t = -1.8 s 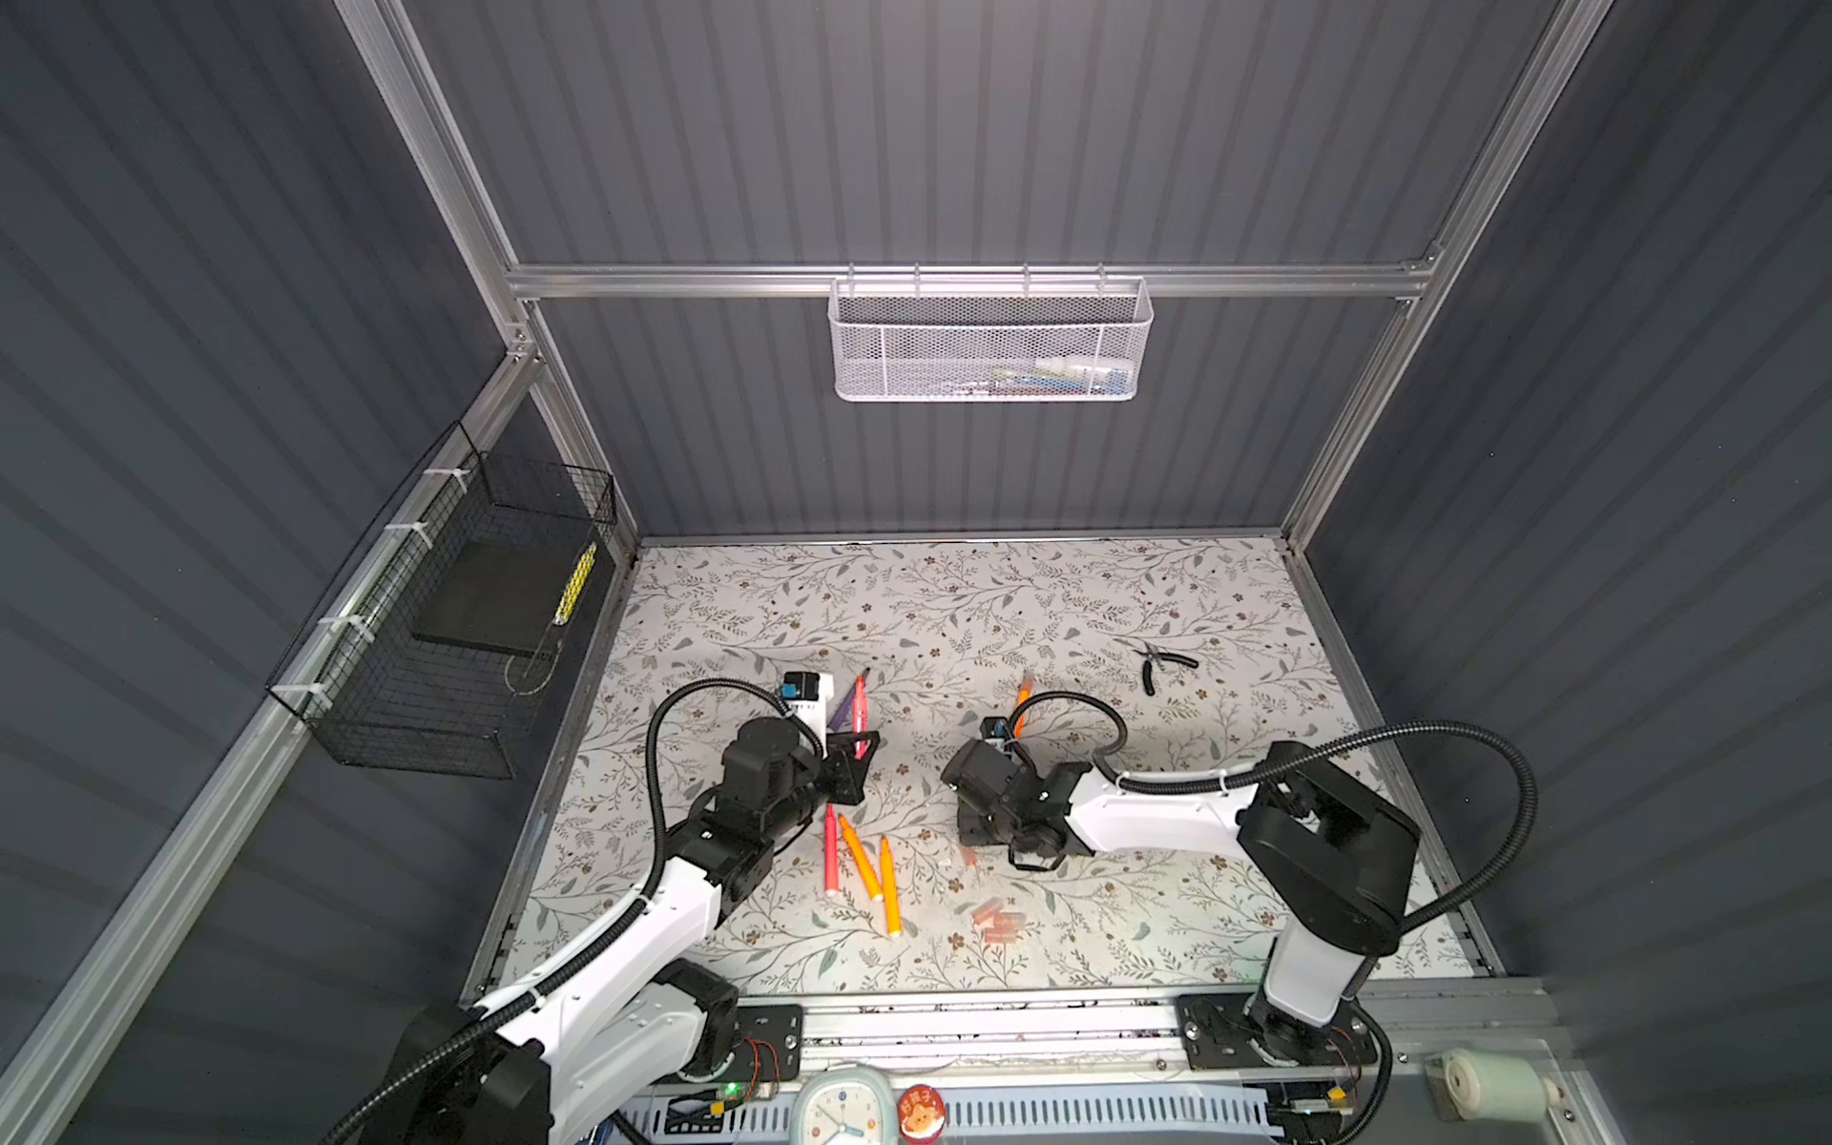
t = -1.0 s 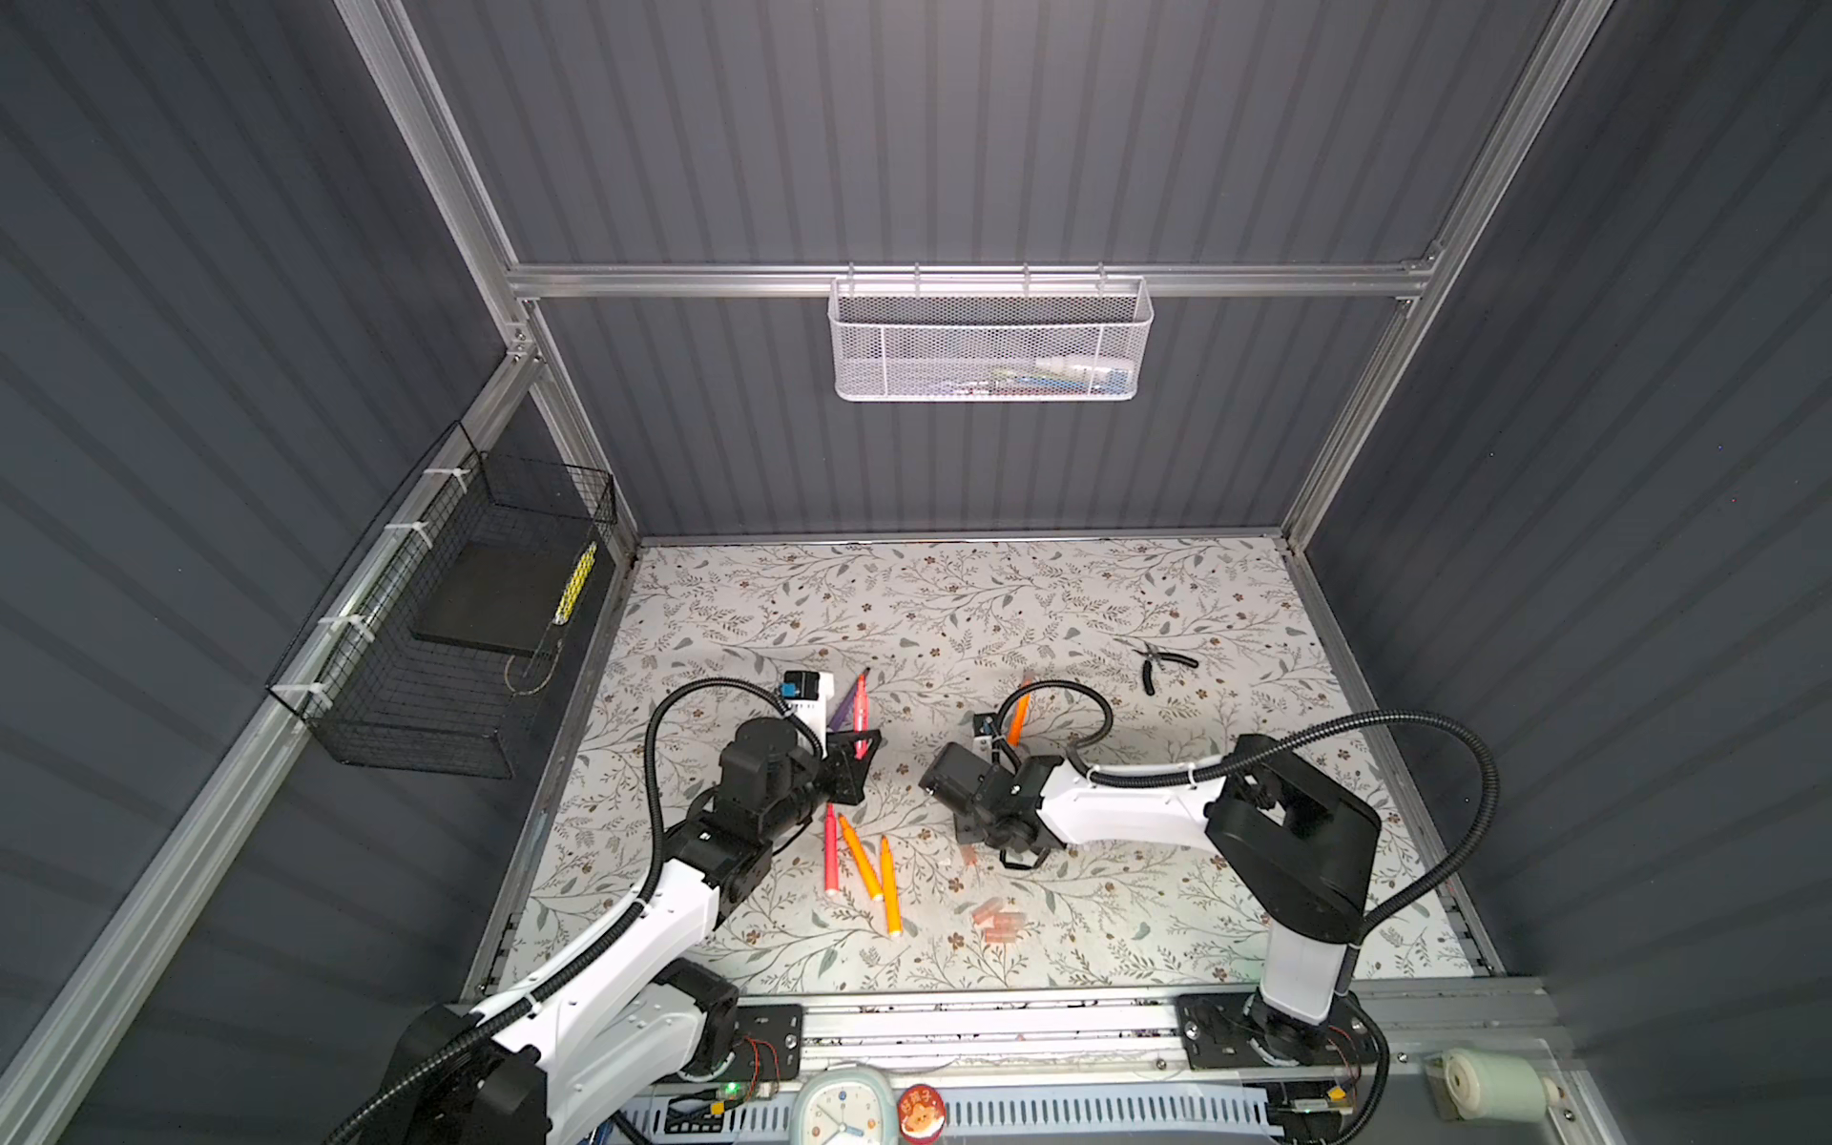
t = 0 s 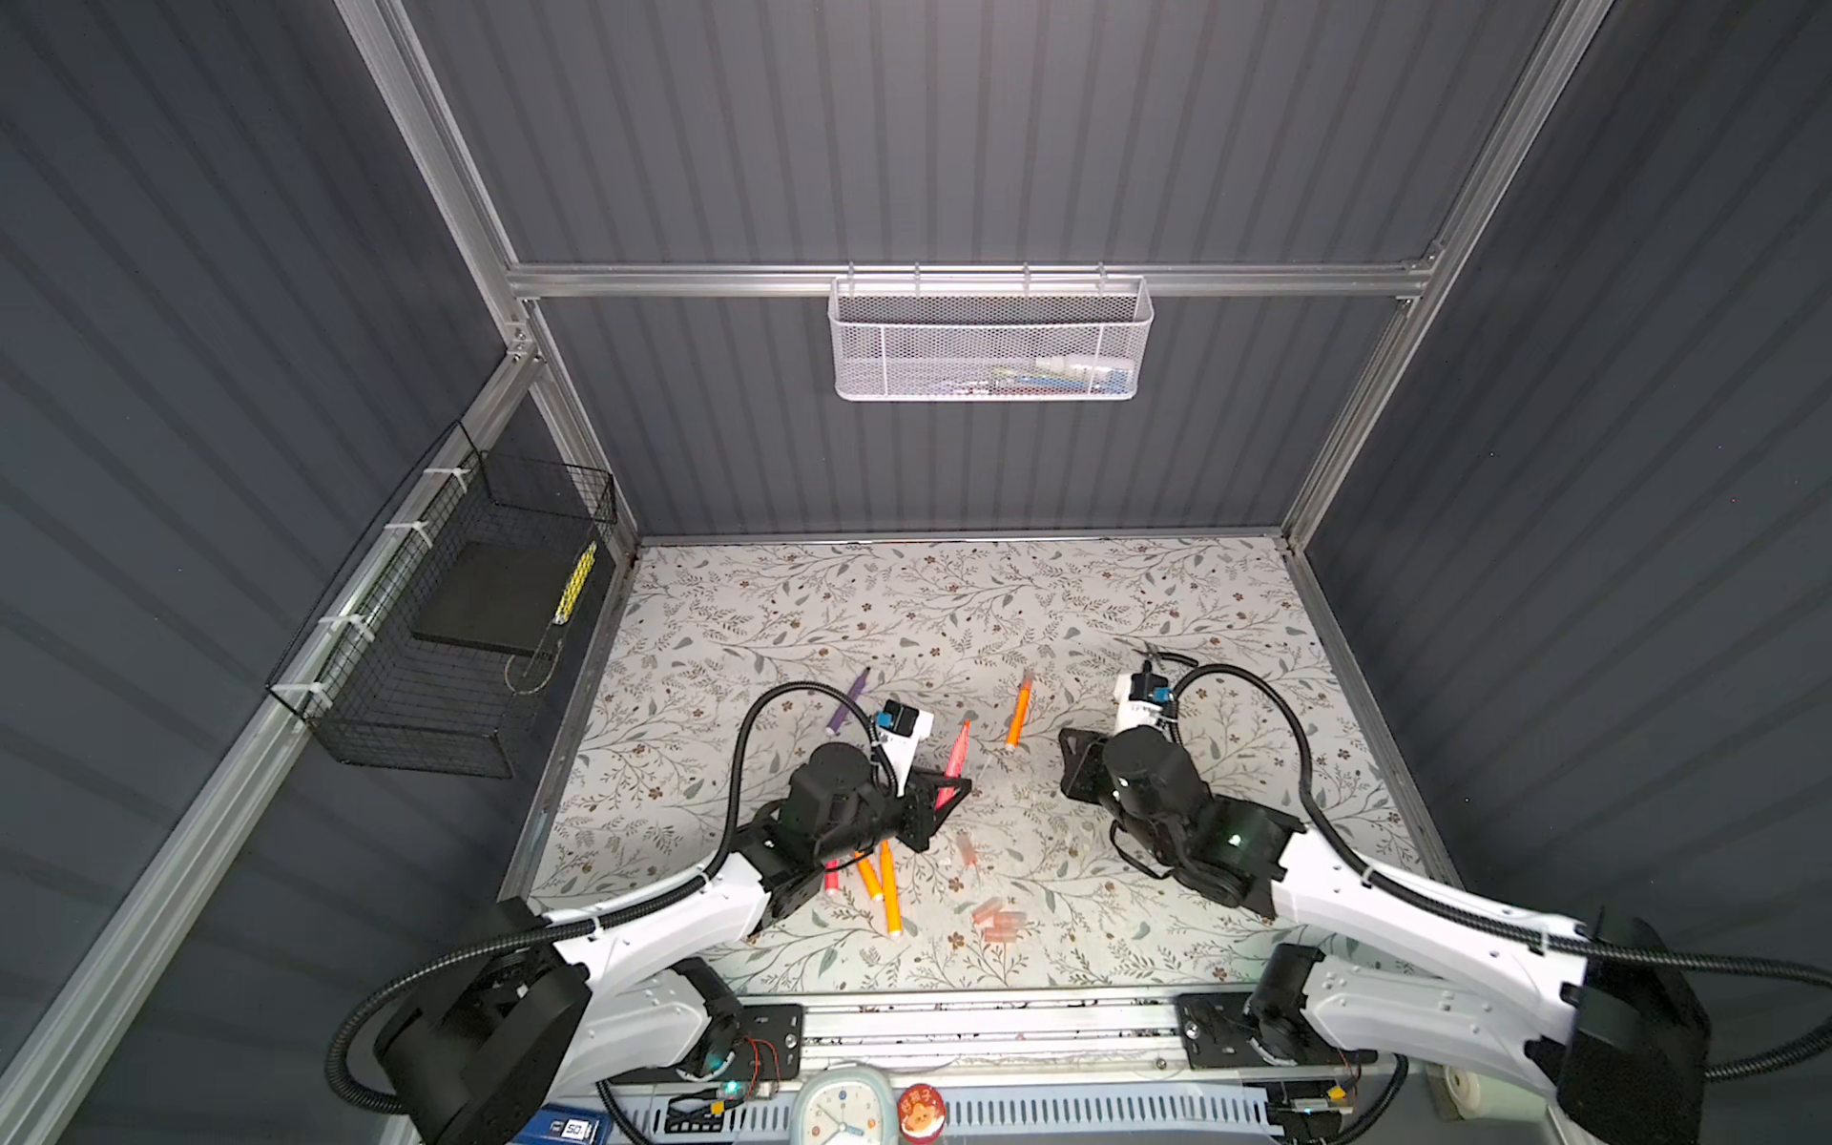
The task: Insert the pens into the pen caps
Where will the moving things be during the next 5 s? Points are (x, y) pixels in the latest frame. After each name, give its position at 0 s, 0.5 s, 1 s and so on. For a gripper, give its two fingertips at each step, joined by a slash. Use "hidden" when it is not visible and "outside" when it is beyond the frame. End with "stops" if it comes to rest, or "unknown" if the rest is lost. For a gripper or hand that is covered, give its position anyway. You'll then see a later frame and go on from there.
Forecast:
robot's right gripper: (1062, 733)/(1071, 736) (1058, 689)/(1065, 692) (998, 675)/(1004, 677) (988, 679)/(994, 681) (976, 685)/(982, 687) (977, 682)/(983, 684) (979, 693)/(985, 695) (977, 706)/(984, 707) (981, 723)/(988, 724) (977, 723)/(985, 723) (963, 749)/(1000, 740)

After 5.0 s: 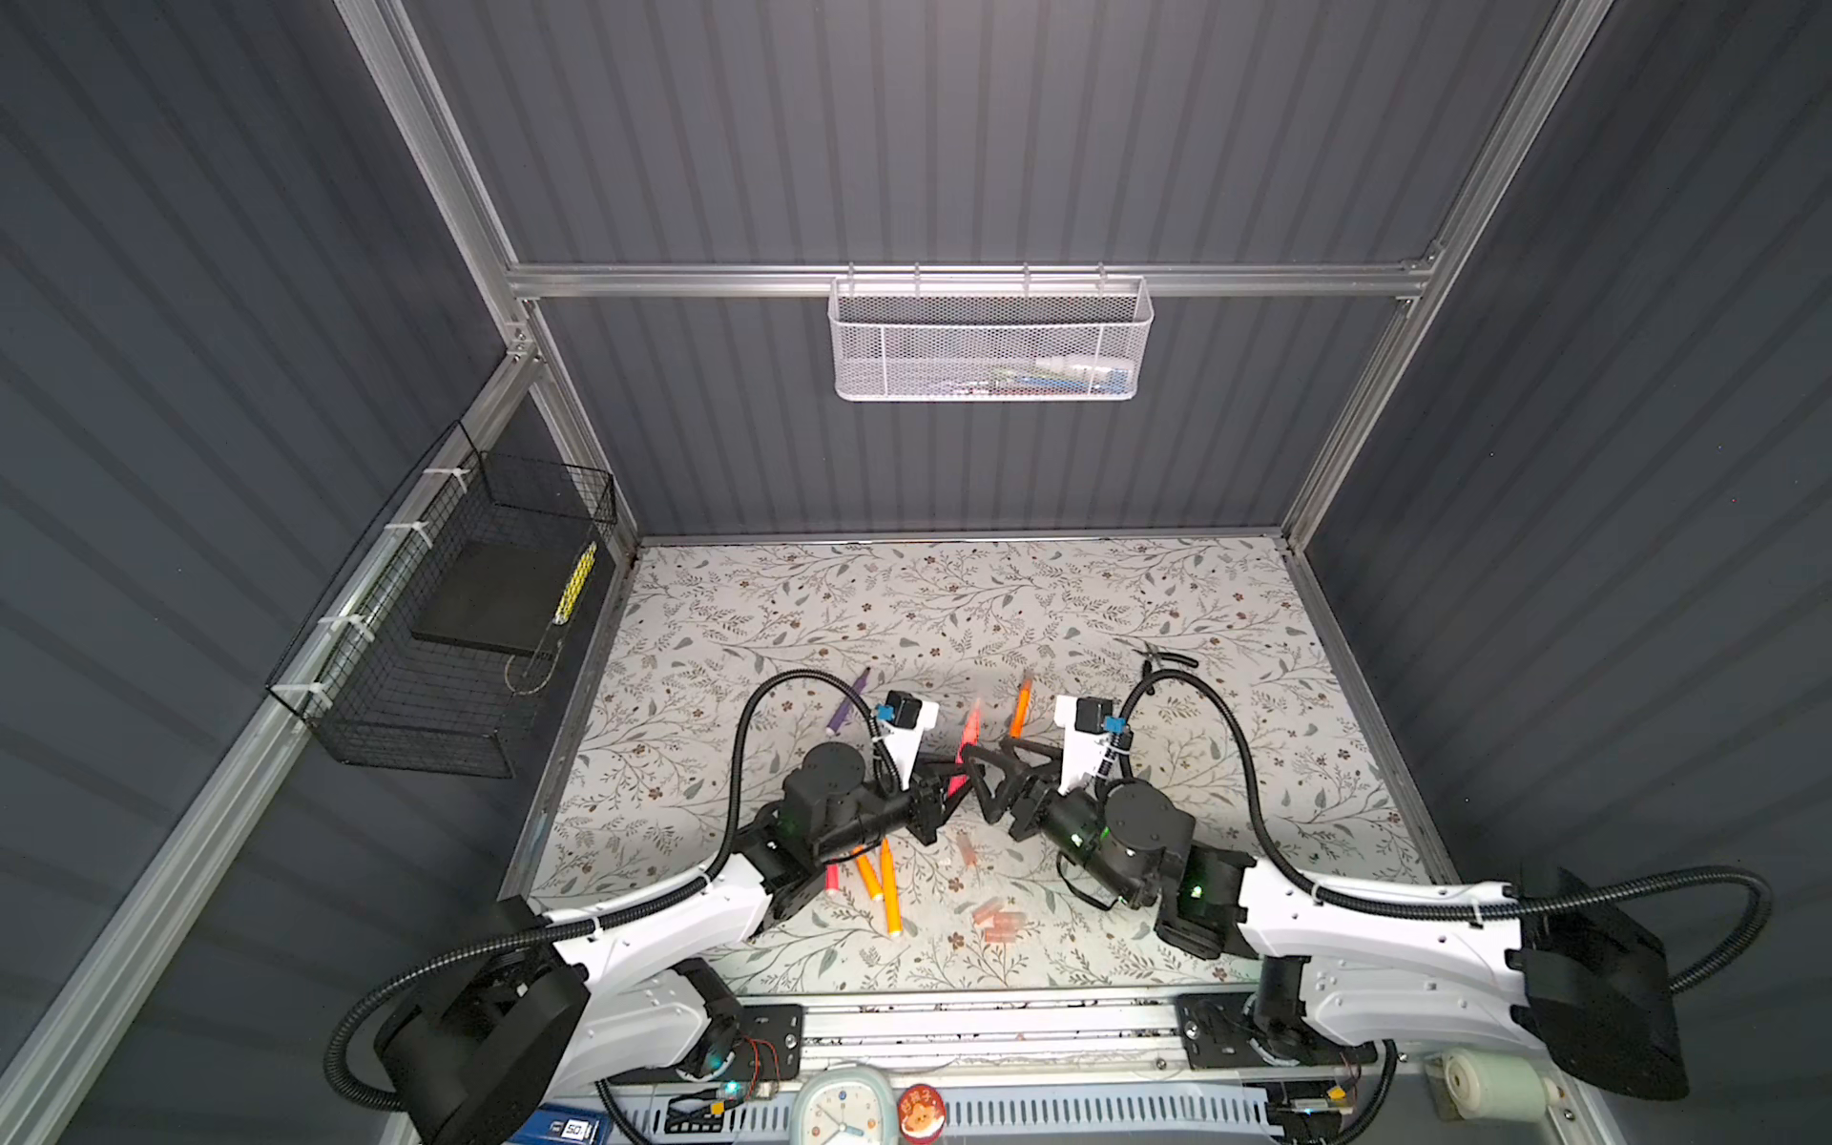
robot's left gripper: (976, 766)/(983, 771) (978, 766)/(985, 771) (976, 763)/(982, 769) (976, 765)/(983, 771) (976, 768)/(983, 774) (974, 767)/(981, 772) (984, 746)/(992, 752) (968, 736)/(975, 743) (962, 748)/(970, 756) (962, 750)/(967, 757) (951, 723)/(957, 731)
robot's right gripper: (963, 749)/(1000, 740) (1002, 713)/(1043, 700) (970, 711)/(1005, 701) (955, 705)/(989, 695) (947, 686)/(971, 680) (957, 687)/(964, 686) (982, 678)/(989, 676) (970, 680)/(976, 678) (977, 699)/(984, 699) (986, 710)/(991, 708) (979, 691)/(984, 691)

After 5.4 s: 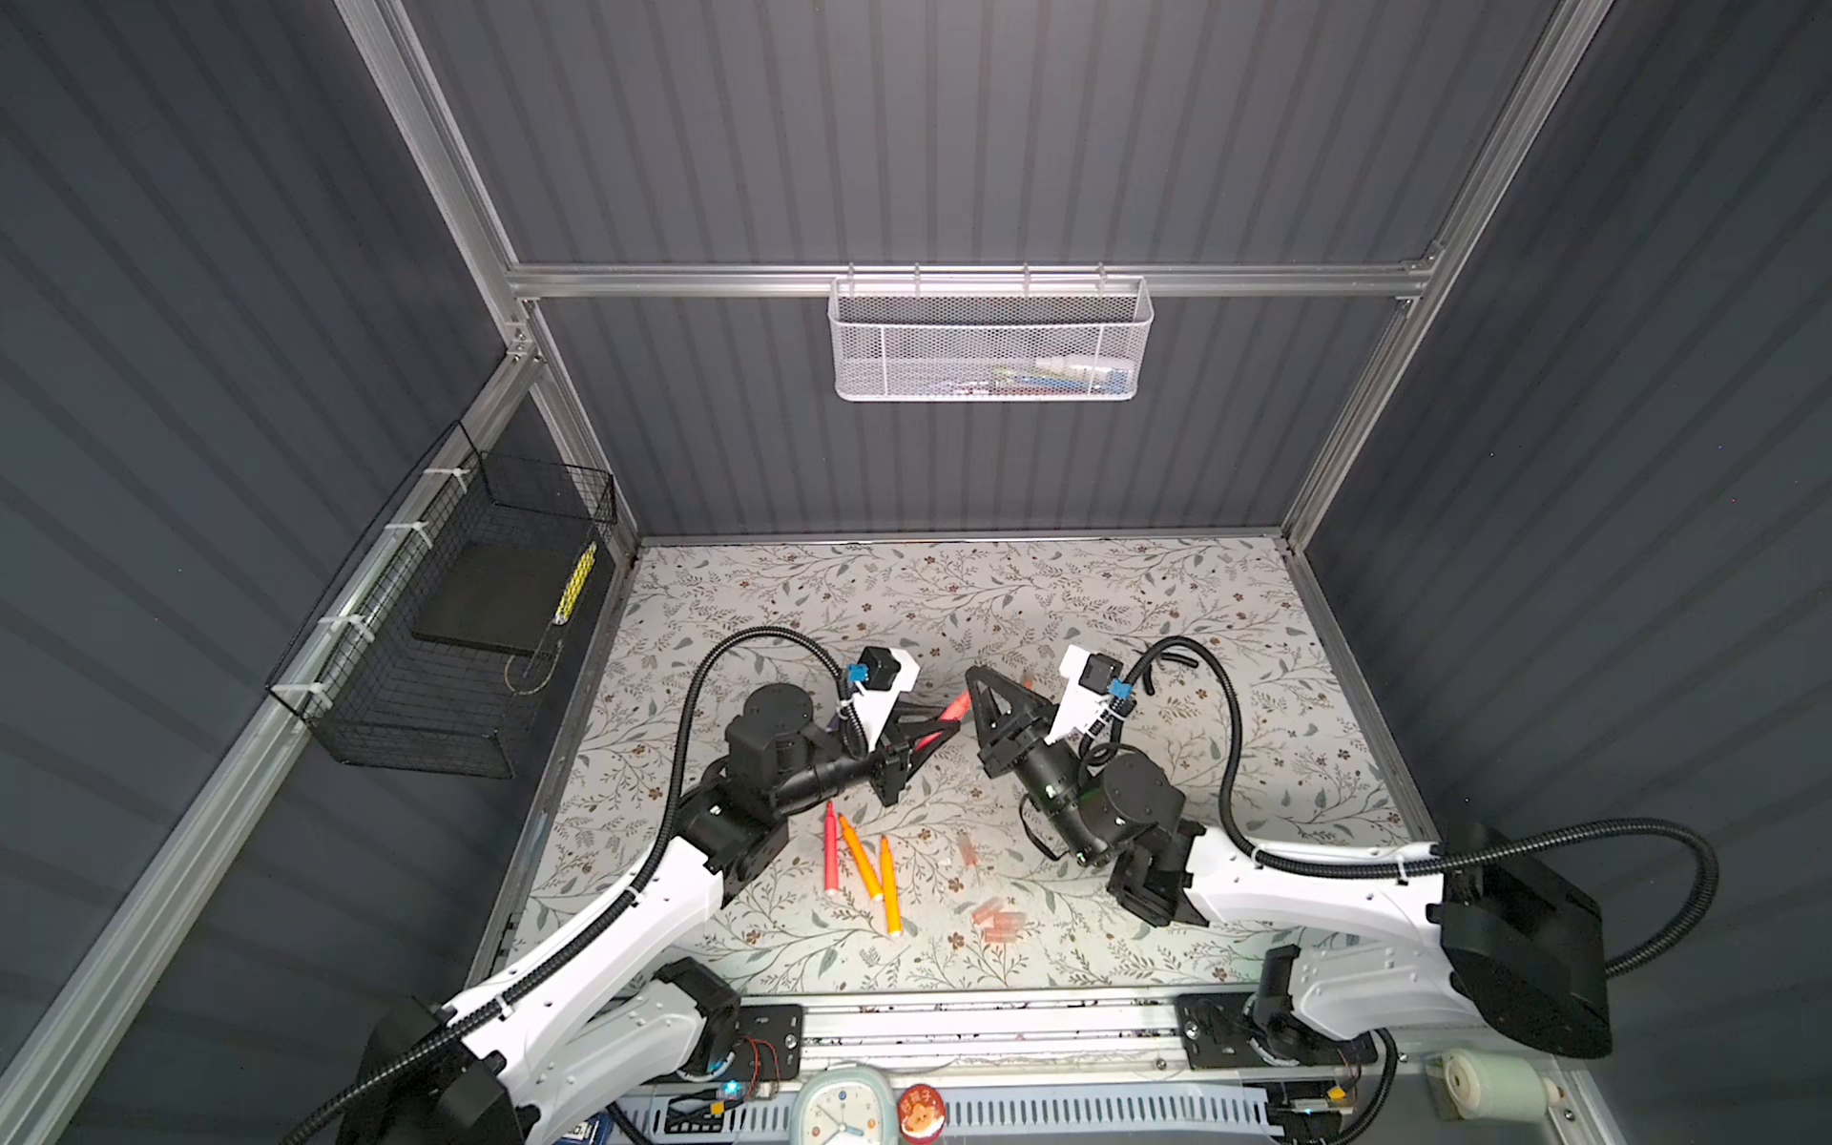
pink pen: (942, 724) (945, 761) (1033, 779) (1046, 768) (1043, 741) (1030, 731) stops
purple pen: (847, 701) hidden (847, 701) (847, 701) (847, 701) (847, 701) hidden hidden hidden (934, 706) (958, 714)
translucent pink pen cap: (965, 701) (973, 741) (1059, 759) (1064, 741) (1055, 713) (1040, 705) (1036, 704) (1036, 704) (1036, 704) (1036, 704) hidden
robot's left gripper: (945, 708)/(952, 717) (883, 663)/(928, 689) (814, 692)/(876, 695) (800, 714)/(861, 711) (792, 715)/(853, 710) (788, 724)/(848, 719) (815, 724)/(862, 719) (837, 715)/(857, 713) (850, 726)/(858, 725) (924, 718)/(931, 720) (949, 733)/(957, 738)
robot's right gripper: (965, 676)/(971, 675) (977, 716)/(983, 716) (1064, 734)/(1071, 737) (1073, 711)/(1079, 715) (1060, 691)/(1070, 698) (1080, 662)/(1107, 681) (1205, 683)/(1259, 717) (1213, 697)/(1267, 733) (1211, 694)/(1265, 730) (1079, 714)/(1119, 729) (982, 696)/(1011, 706)

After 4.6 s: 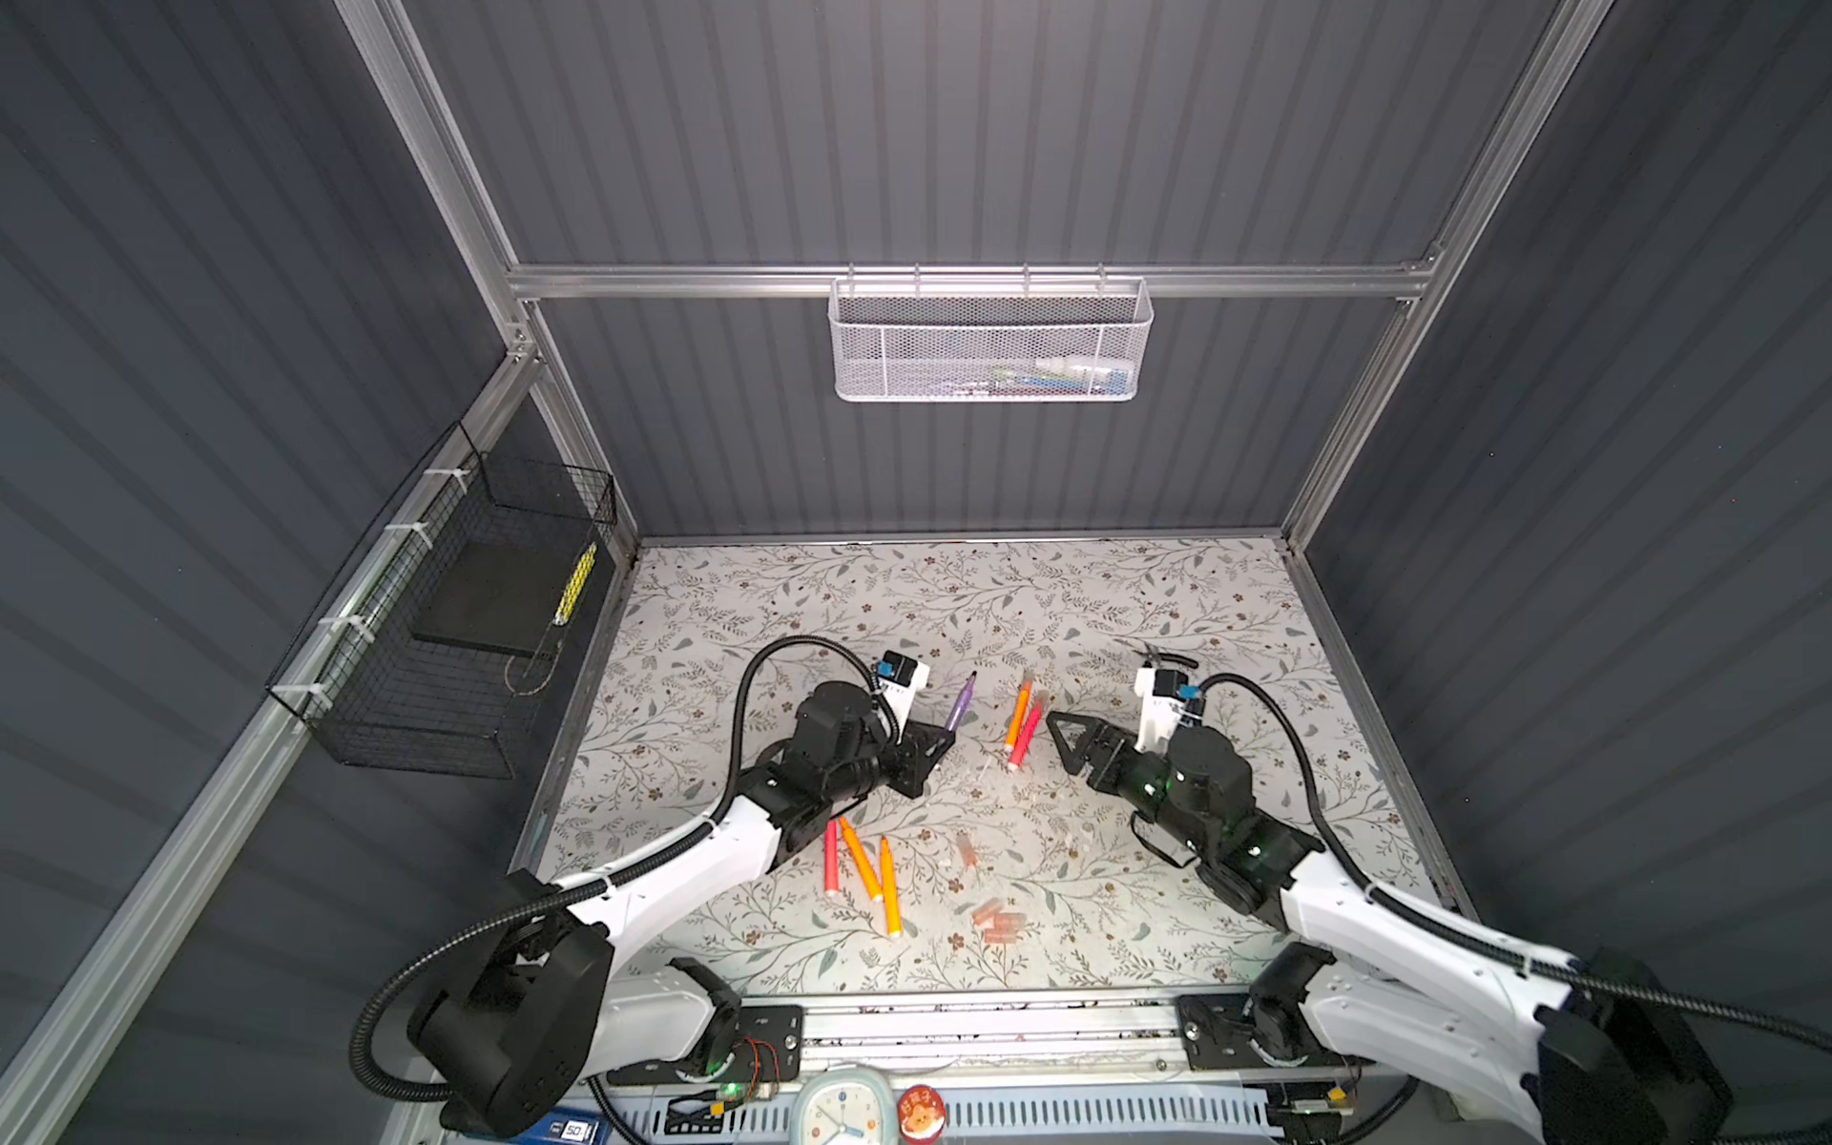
purple pen: (956, 710) (959, 716) (956, 733) (953, 732) (949, 730) (884, 697) (813, 683) (784, 690) (783, 690) (782, 692) (797, 697)
robot's left gripper: (943, 731)/(950, 734) (951, 735)/(958, 739) (958, 737)/(964, 742) (955, 741)/(974, 755) (967, 751)/(973, 756) (917, 725)/(925, 727) (809, 720)/(818, 718) stops
robot's right gripper: (1050, 715)/(1086, 727) (972, 697)/(1001, 706) (953, 690)/(966, 694) (948, 696)/(954, 698) (944, 697)/(950, 699) (962, 700)/(989, 706) (963, 798)/(1001, 791) (947, 836)/(982, 820) (940, 848)/(971, 832) stops

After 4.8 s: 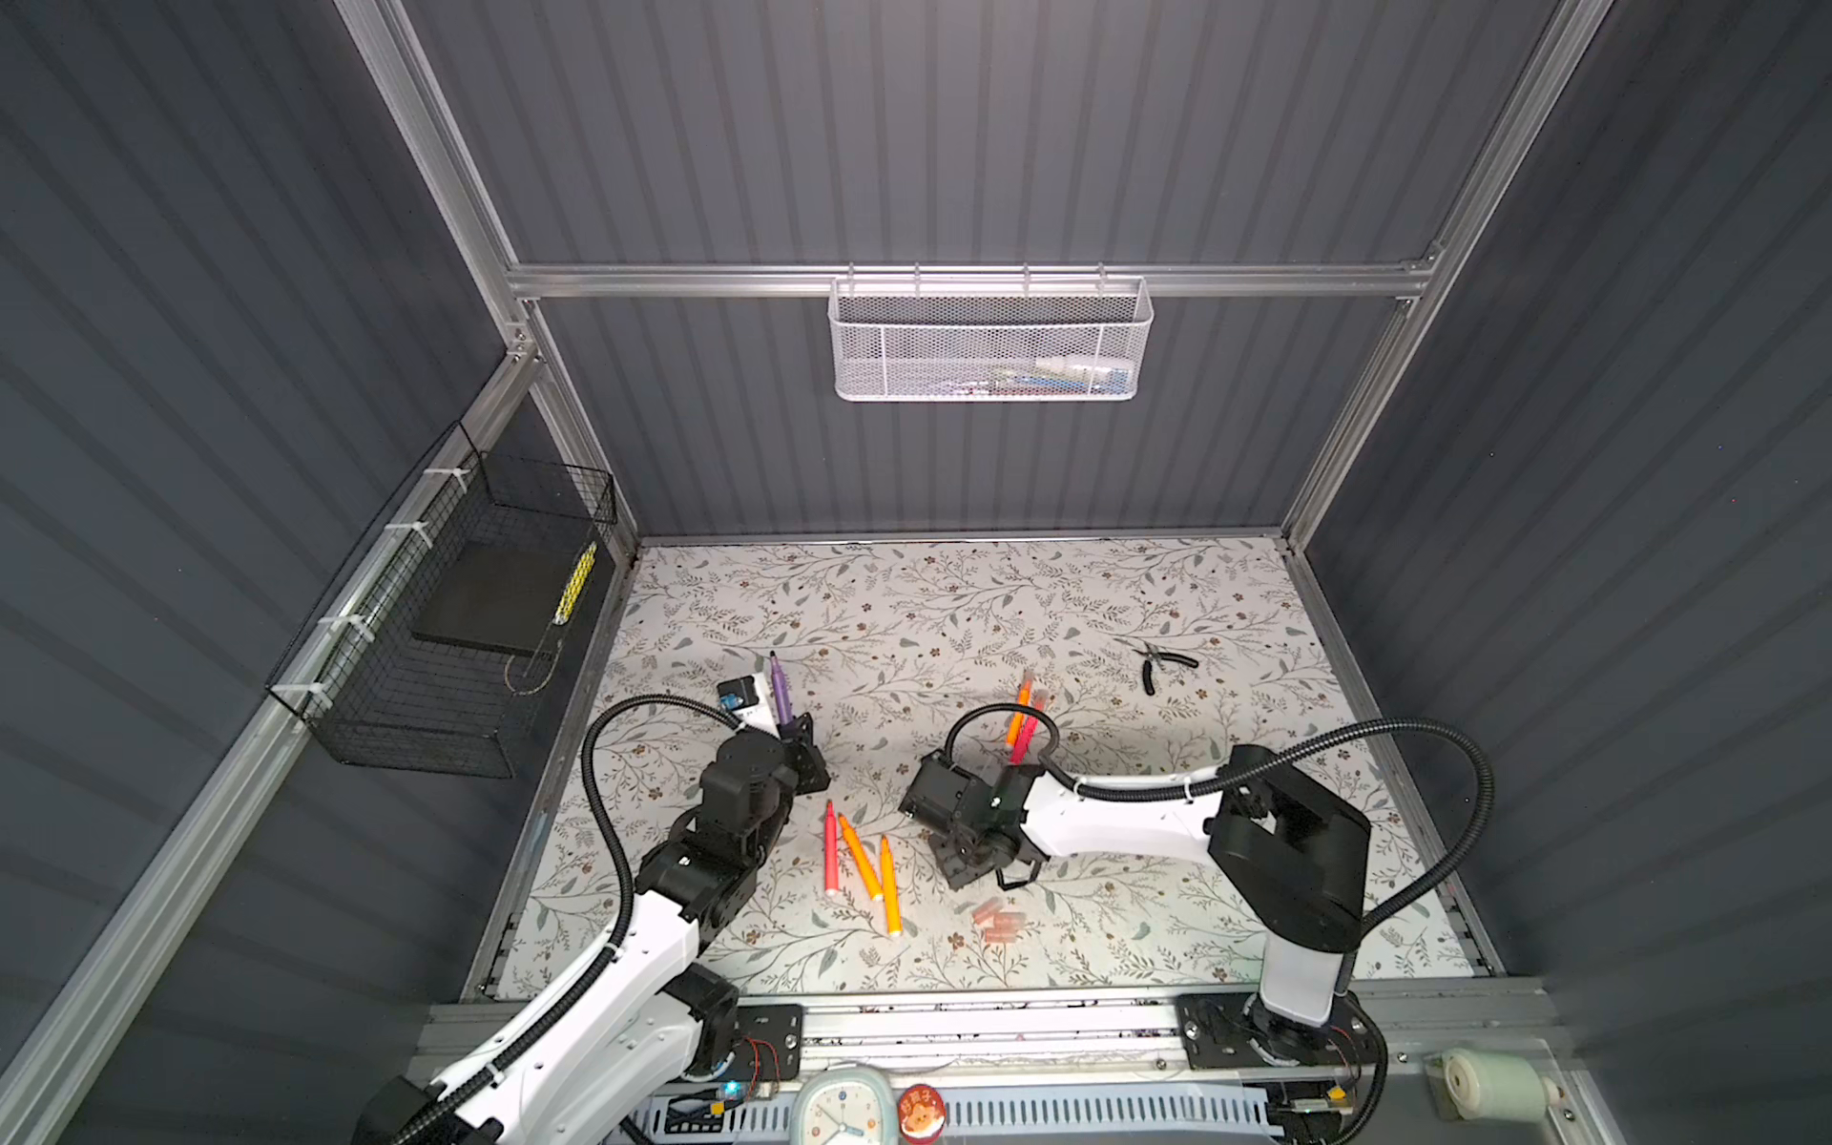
purple pen: (782, 696) (820, 699) (859, 702) (939, 727) (947, 726) (956, 725) (959, 724) (957, 726) (956, 737) stops
translucent pink pen cap: hidden hidden hidden hidden hidden hidden (973, 673) (970, 681) (969, 697) (966, 716) (959, 712)
robot's left gripper: (800, 720)/(809, 718) (801, 721)/(810, 719) (835, 715)/(844, 715) (955, 756)/(961, 760) (976, 757)/(982, 761) (979, 755)/(985, 759) (980, 754)/(986, 759) (976, 751)/(983, 755) (975, 760)/(981, 764) stops
robot's right gripper: (954, 856)/(974, 845) (953, 849)/(964, 843) (991, 796)/(1002, 793) (1063, 710)/(1070, 712) (1017, 671)/(1023, 672) (984, 641)/(990, 642) (974, 641)/(980, 642) (970, 662)/(975, 662) (967, 686)/(973, 686) (966, 701)/(971, 700) (958, 701)/(963, 698)

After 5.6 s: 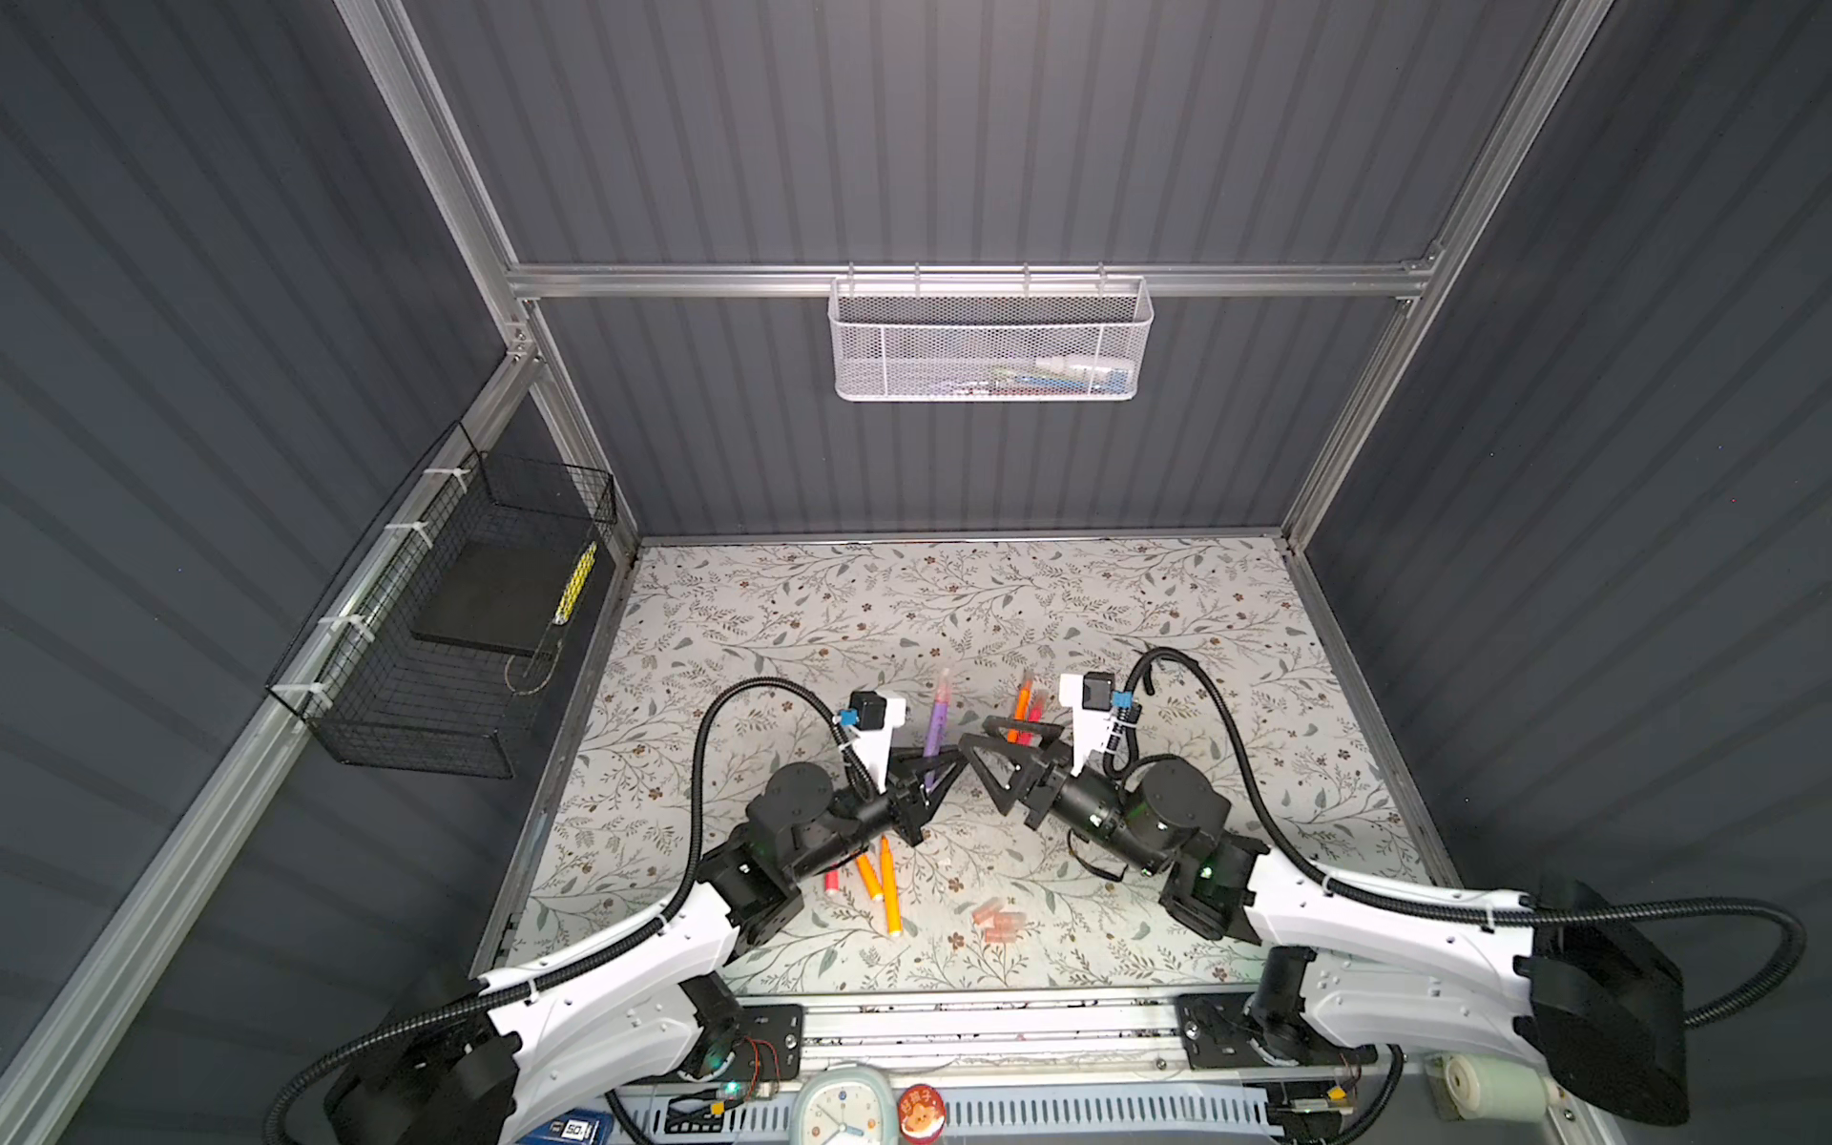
purple pen: (933, 736) (941, 740) (945, 739) (947, 732) (946, 730) (943, 730) (979, 753) (1041, 791) (1053, 794) (1045, 769) (1033, 756)
translucent pink pen cap: (942, 693) (953, 699) (958, 702) (963, 697) (964, 697) (962, 700) (1002, 724) (1069, 762) (1075, 763) (1064, 739) (1050, 727)
robot's left gripper: (961, 753)/(967, 758) (964, 758)/(971, 763) (966, 760)/(973, 765) (966, 752)/(973, 757) (944, 745)/(951, 751) (939, 739)/(947, 745) (916, 729)/(948, 750) (838, 729)/(889, 730) (819, 754)/(866, 741) (804, 792)/(846, 773) (820, 828)/(855, 808)
robot's right gripper: (962, 740)/(983, 722) (945, 660)/(975, 654) (943, 669)/(954, 667) (956, 668)/(962, 666) (945, 674)/(950, 672) (952, 672)/(958, 671) (989, 704)/(994, 705) (1077, 737)/(1083, 741) (1076, 737)/(1082, 743) (1071, 718)/(1081, 730) (1079, 686)/(1097, 707)

